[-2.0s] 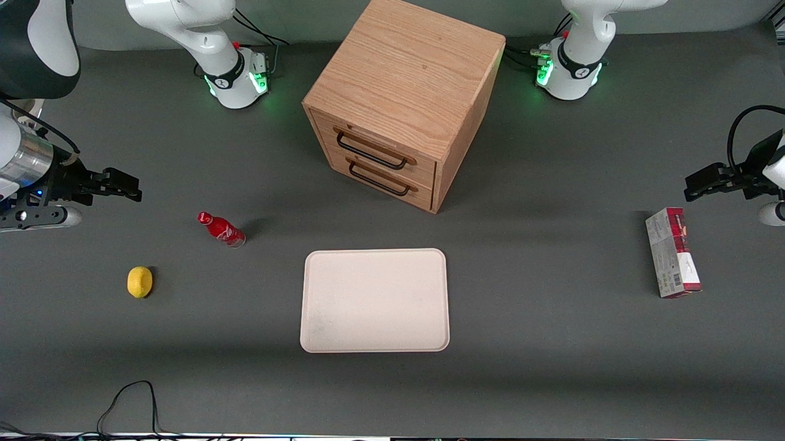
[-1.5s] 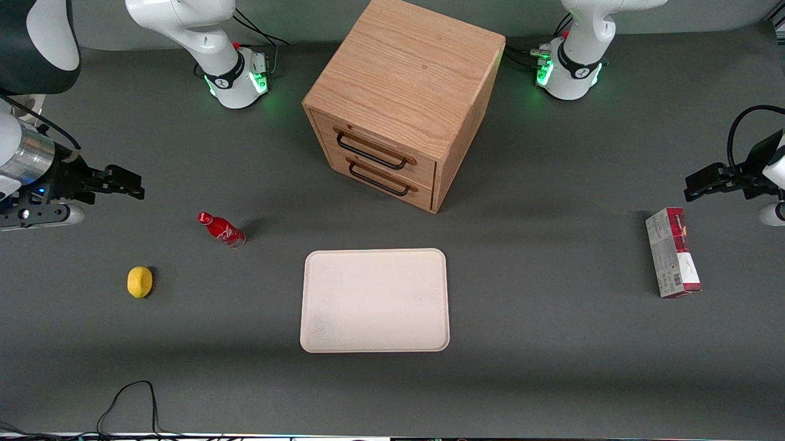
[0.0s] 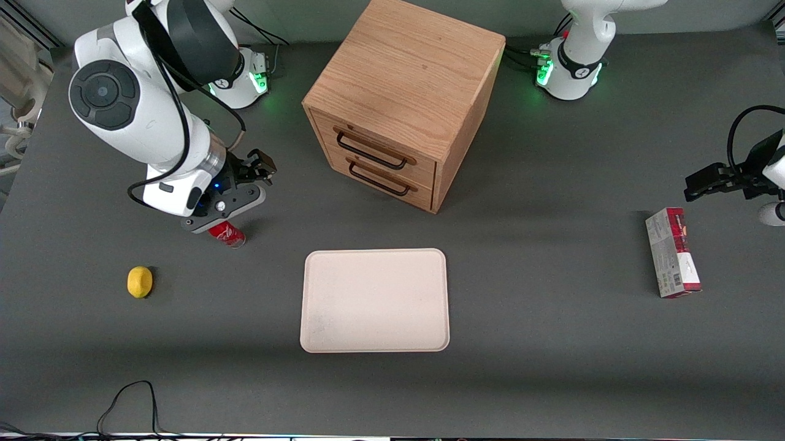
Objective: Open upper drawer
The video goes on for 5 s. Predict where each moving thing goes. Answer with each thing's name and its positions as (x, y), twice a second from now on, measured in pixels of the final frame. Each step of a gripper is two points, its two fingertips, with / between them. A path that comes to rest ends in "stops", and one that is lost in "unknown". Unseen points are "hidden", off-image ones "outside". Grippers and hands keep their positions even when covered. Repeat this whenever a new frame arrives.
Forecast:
gripper: (226, 203)/(268, 182) (232, 212)/(270, 185) (264, 223)/(295, 192) (314, 203)/(336, 168) (331, 196)/(351, 161) (340, 187)/(358, 151) (347, 183)/(364, 147) (349, 182)/(366, 147) (350, 184)/(366, 150) stops

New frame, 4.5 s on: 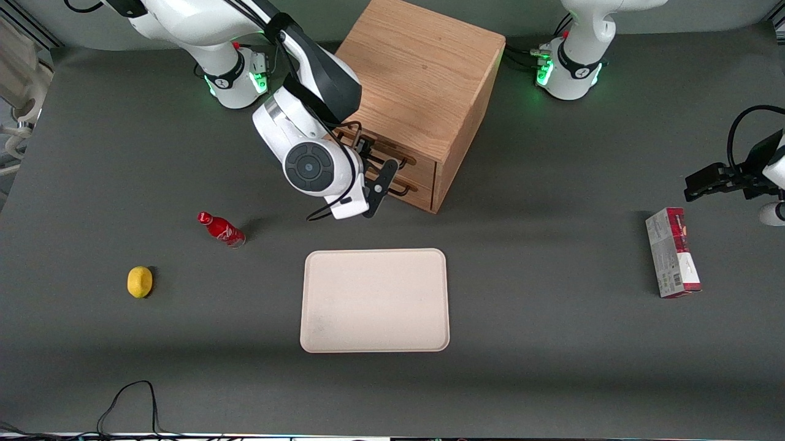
wooden upper drawer with black handle: (400, 110) (400, 110) (400, 111) (394, 120) (390, 128) (386, 136) (382, 141) (379, 146) (377, 151) (374, 156) (370, 163)
gripper: (351, 186)/(368, 152) (352, 187)/(369, 153) (353, 189)/(369, 155) (350, 203)/(368, 170) (344, 210)/(363, 177) (335, 217)/(355, 185) (329, 222)/(349, 190) (326, 227)/(347, 195) (325, 232)/(346, 200) (323, 241)/(343, 209) (324, 252)/(343, 219)

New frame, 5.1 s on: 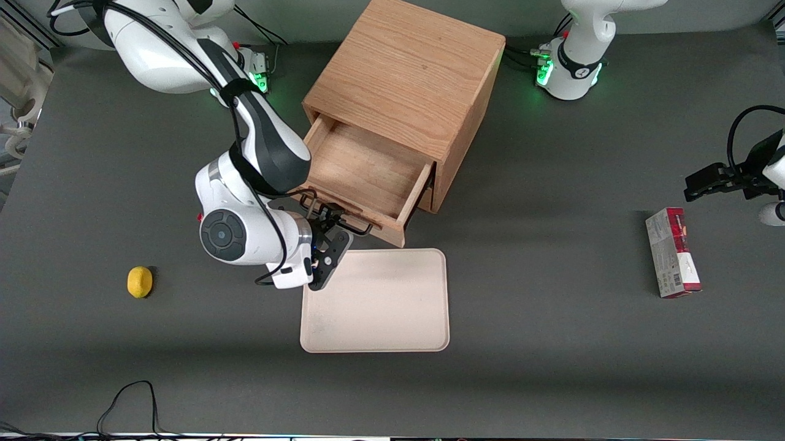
wooden upper drawer with black handle: (369, 164) (364, 172) (361, 178) (359, 182) (357, 185) (354, 189) (352, 193) (350, 197) stops
gripper: (323, 255)/(342, 222) (315, 262)/(335, 229) (307, 267)/(328, 234) (305, 269)/(325, 236) (299, 276)/(320, 243) (295, 279)/(316, 247) (294, 284)/(315, 252) (290, 288)/(312, 256) (284, 292)/(307, 260) stops

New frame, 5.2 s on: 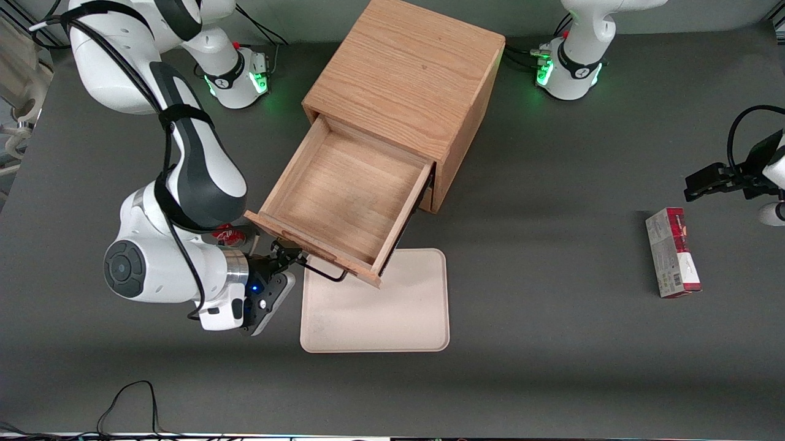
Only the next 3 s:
gripper: (281, 294)/(304, 260) (266, 279)/(289, 244) (191, 251)/(220, 216) (112, 216)/(154, 196) (101, 208)/(145, 196) (111, 199)/(154, 191) (109, 191)/(153, 182)

